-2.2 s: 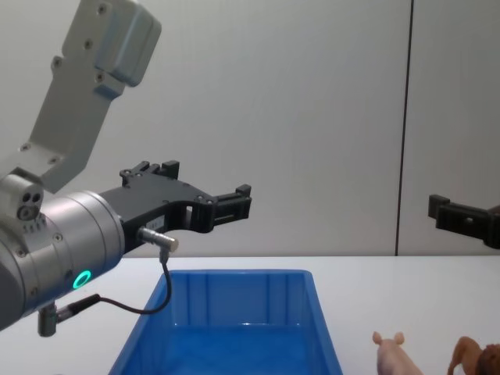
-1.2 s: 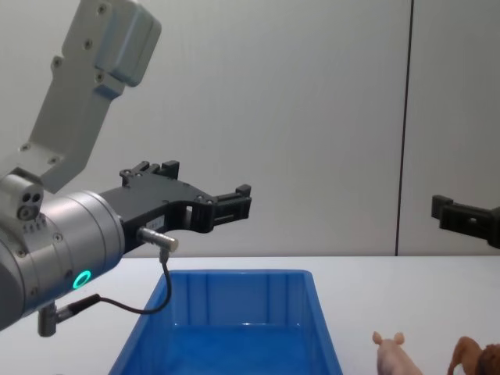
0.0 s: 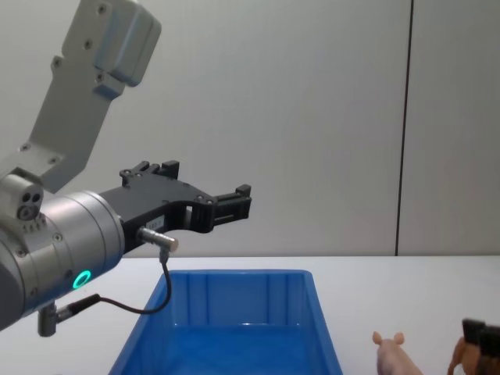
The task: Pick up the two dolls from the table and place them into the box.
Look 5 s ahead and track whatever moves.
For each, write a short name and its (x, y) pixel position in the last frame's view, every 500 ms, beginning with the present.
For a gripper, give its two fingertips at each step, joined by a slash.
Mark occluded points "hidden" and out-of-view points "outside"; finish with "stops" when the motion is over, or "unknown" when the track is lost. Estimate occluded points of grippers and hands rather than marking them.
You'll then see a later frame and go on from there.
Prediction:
brown toy lion: (481, 366) (481, 366) (481, 365) (466, 336) (431, 267) (386, 215) (292, 283) (212, 366) stops
right gripper: (470, 330)/(498, 310) (463, 363)/(498, 342) (462, 373)/(498, 355) outside outside (375, 223)/(421, 212) (318, 238)/(365, 227) (294, 261)/(346, 247) (332, 303)/(386, 284) (370, 345)/(425, 322) (395, 372)/(442, 357)

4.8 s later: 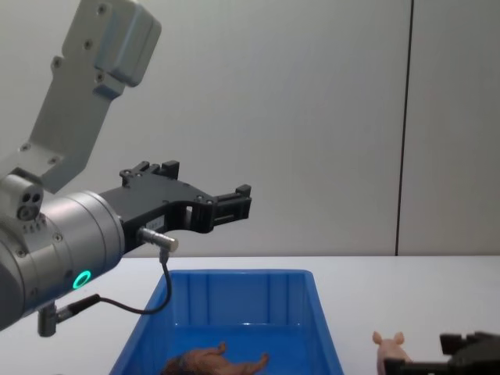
pink toy pig: (397, 365) (397, 363) (398, 349) (381, 270) (332, 236) (245, 321) (228, 337) stops
left gripper: (172, 168)/(245, 193) (172, 168)/(245, 193) (172, 168)/(245, 193) (172, 168)/(245, 193) (172, 168)/(245, 193) (172, 168)/(245, 193) (172, 168)/(245, 193) (171, 169)/(243, 194) (137, 180)/(211, 209) (51, 237)/(130, 270) (5, 302)/(84, 336)
right gripper: (392, 370)/(449, 345) (398, 373)/(431, 373) (398, 371)/(431, 359) (378, 287)/(411, 278) (333, 238)/(369, 231) (273, 251)/(318, 244) (288, 252)/(340, 244) (342, 254)/(393, 241) (370, 254)/(420, 239) (376, 253)/(426, 238) (378, 253)/(428, 238)

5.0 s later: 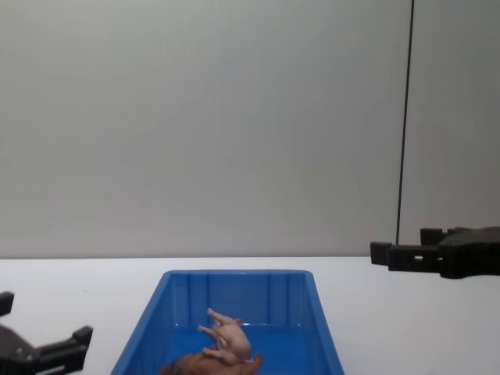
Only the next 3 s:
blue round toy: hidden hidden (56, 373) (55, 373) (74, 367) (121, 347) (169, 327)
left gripper: (5, 302)/(84, 336) (15, 332)/(87, 352) (24, 363)/(89, 368) (27, 373)/(81, 373) (50, 345)/(94, 349) (107, 269)/(151, 284) (164, 193)/(207, 219)

